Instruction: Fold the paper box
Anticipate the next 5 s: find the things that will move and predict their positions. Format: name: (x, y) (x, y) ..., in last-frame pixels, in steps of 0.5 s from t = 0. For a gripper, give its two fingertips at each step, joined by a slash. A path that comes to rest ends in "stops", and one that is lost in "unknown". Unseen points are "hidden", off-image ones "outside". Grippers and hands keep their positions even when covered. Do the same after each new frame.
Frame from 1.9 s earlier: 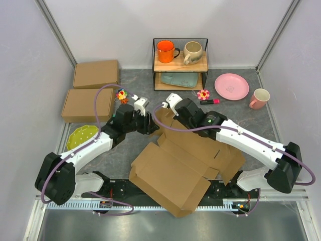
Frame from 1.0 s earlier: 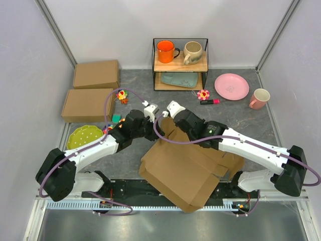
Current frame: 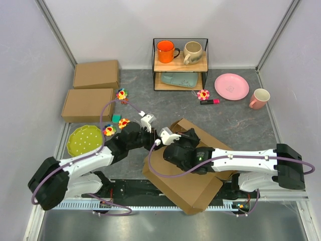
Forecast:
brown cardboard box: (189, 165) (189, 165) (189, 166) (188, 166) (188, 167) (188, 167) (187, 167) (185, 167) (182, 167) (181, 165) (181, 162)
robot's left gripper: (164, 142)/(165, 143) (155, 133)/(157, 134) (169, 133)/(171, 133) (172, 133)/(175, 135) (169, 132)/(175, 137) (170, 131)/(177, 138) (170, 127)/(177, 135) (175, 127)/(176, 128) (175, 126)/(175, 126) (174, 120)/(175, 121) (168, 121)/(168, 121)
robot's right gripper: (192, 129)/(192, 129) (192, 129)/(192, 129) (191, 130)/(191, 130) (191, 132)/(191, 132) (188, 132)/(188, 132) (188, 132)/(188, 132) (186, 132)/(186, 132) (185, 131)/(185, 131) (176, 138)/(183, 130) (177, 130)/(189, 121) (177, 122)/(185, 119)

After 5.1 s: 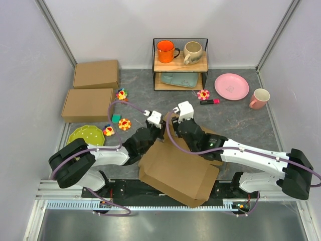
brown cardboard box: (181, 162) (182, 159) (181, 155) (180, 150) (182, 136) (181, 139) (180, 144) (180, 146) stops
robot's left gripper: (167, 121)/(167, 121) (163, 126)/(166, 127) (162, 126)/(162, 126) (158, 123)/(158, 123) (151, 121)/(151, 121) (151, 123)/(151, 123) (151, 124)/(151, 124) stops
robot's right gripper: (175, 122)/(183, 119) (170, 120)/(177, 117) (171, 121)/(182, 117) (205, 109)/(221, 110) (208, 119)/(223, 121) (208, 123)/(220, 126) (205, 129)/(214, 130) (200, 133)/(205, 133) (195, 130)/(207, 129) (212, 116)/(225, 118) (216, 125)/(226, 127)

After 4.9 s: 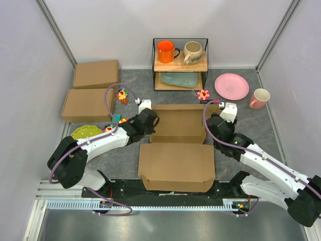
brown cardboard box: (178, 148) (178, 148) (176, 146) (174, 146) (174, 147) (174, 147) (174, 147) (174, 145) (176, 141) stops
robot's left gripper: (150, 126)/(150, 126) (150, 126)/(150, 126) (148, 125)/(148, 125) (148, 125)/(148, 125) (149, 125)/(149, 125) (149, 125)/(149, 125) (148, 125)/(148, 125) (148, 125)/(148, 125) (147, 124)/(147, 124) (150, 121)/(150, 121) (151, 119)/(151, 119)
robot's right gripper: (215, 123)/(226, 125) (216, 127)/(217, 127) (211, 128)/(211, 128) (198, 130)/(199, 129) (199, 121)/(211, 120) (222, 111)/(232, 115) (205, 125)/(215, 127) (198, 121)/(208, 122) (194, 114)/(203, 114) (193, 113)/(204, 113) (200, 115)/(202, 115)

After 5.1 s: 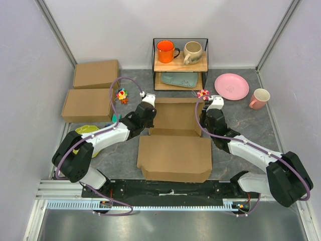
brown cardboard box: (175, 141) (172, 145) (172, 146) (171, 145) (172, 144) (171, 143) (171, 143) (171, 141) (172, 136) stops
robot's left gripper: (151, 119)/(151, 119) (151, 120)/(151, 120) (147, 122)/(147, 122) (145, 123)/(145, 123) (143, 123)/(143, 123) (143, 124)/(143, 124) (142, 123)/(142, 123) (143, 123)/(143, 123) (143, 117)/(143, 117) (144, 115)/(144, 115) (146, 115)/(146, 115)
robot's right gripper: (201, 115)/(202, 115) (199, 115)/(201, 115) (197, 118)/(203, 118) (199, 119)/(199, 119) (195, 126)/(200, 125) (193, 127)/(198, 127) (193, 120)/(193, 120) (193, 122)/(198, 122) (194, 110)/(201, 110) (197, 112)/(197, 112) (198, 117)/(206, 117)

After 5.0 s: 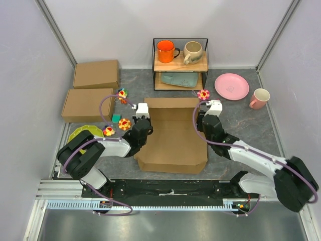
brown cardboard box: (172, 136) (172, 133) (172, 133) (173, 135) (176, 136) (180, 138) (179, 138) (172, 138) (169, 137) stops
robot's left gripper: (146, 115)/(146, 115) (144, 115)/(144, 115) (144, 115)/(144, 115) (144, 117)/(147, 117) (145, 116)/(153, 119) (148, 115)/(157, 119) (144, 120)/(151, 119) (141, 114)/(148, 112) (139, 110)/(148, 108) (144, 105)/(150, 103) (144, 104)/(149, 103)
robot's right gripper: (198, 117)/(206, 118) (199, 101)/(211, 102) (194, 95)/(205, 97) (192, 97)/(202, 99) (193, 97)/(202, 99) (192, 97)/(201, 99) (192, 99)/(201, 100) (192, 104)/(201, 106) (192, 106)/(200, 107) stops

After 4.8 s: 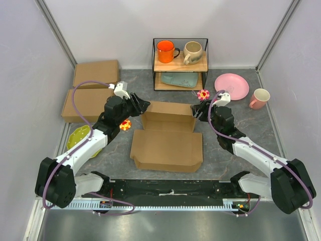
robot's left gripper: (144, 104)/(149, 103) (145, 104)/(150, 103) (138, 105)/(148, 104) (137, 110)/(144, 109) (142, 107)/(145, 106) (143, 107)/(145, 107) (141, 108)/(145, 107) (129, 106)/(138, 102) (113, 127)/(123, 123) (106, 132)/(116, 127) (106, 134)/(116, 128)
robot's right gripper: (192, 106)/(201, 108) (189, 110)/(199, 110) (189, 109)/(196, 110) (189, 109)/(196, 110) (190, 109)/(196, 109) (191, 108)/(196, 109) (192, 108)/(200, 110) (196, 102)/(208, 102) (174, 123)/(184, 113) (170, 124)/(175, 114) (172, 115)/(175, 108)

